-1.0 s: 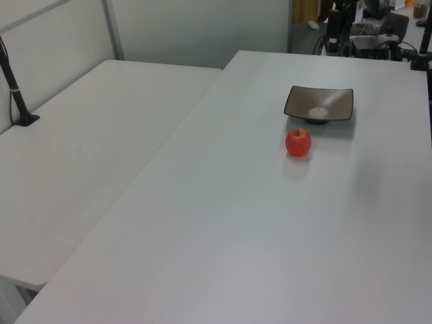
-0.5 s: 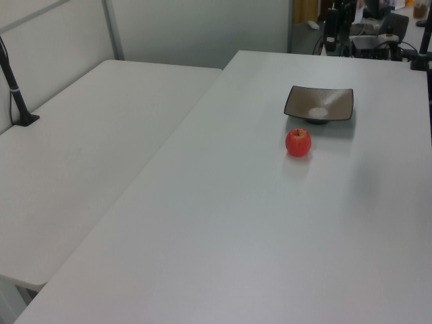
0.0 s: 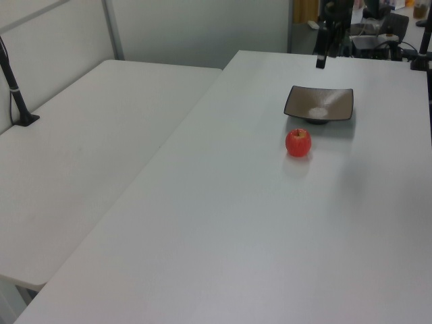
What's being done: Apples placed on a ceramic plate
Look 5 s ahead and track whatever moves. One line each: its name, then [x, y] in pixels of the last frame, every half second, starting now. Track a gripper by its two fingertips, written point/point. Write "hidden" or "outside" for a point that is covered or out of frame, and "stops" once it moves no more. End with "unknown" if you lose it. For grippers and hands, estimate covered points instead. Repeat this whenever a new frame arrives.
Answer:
red apple: [298, 142] [298, 142] [298, 142] [298, 142] [298, 142] [297, 136] [306, 110] [320, 97] [320, 102] stops
gripper: [332, 58]/[321, 69] [317, 93]/[309, 107] [309, 113]/[301, 129] [305, 122]/[296, 139] [304, 130]/[297, 146] [301, 129]/[295, 141] [313, 98]/[305, 110] [330, 86]/[322, 97] [332, 88]/[320, 102] [332, 87]/[320, 101] [338, 68]/[321, 80]

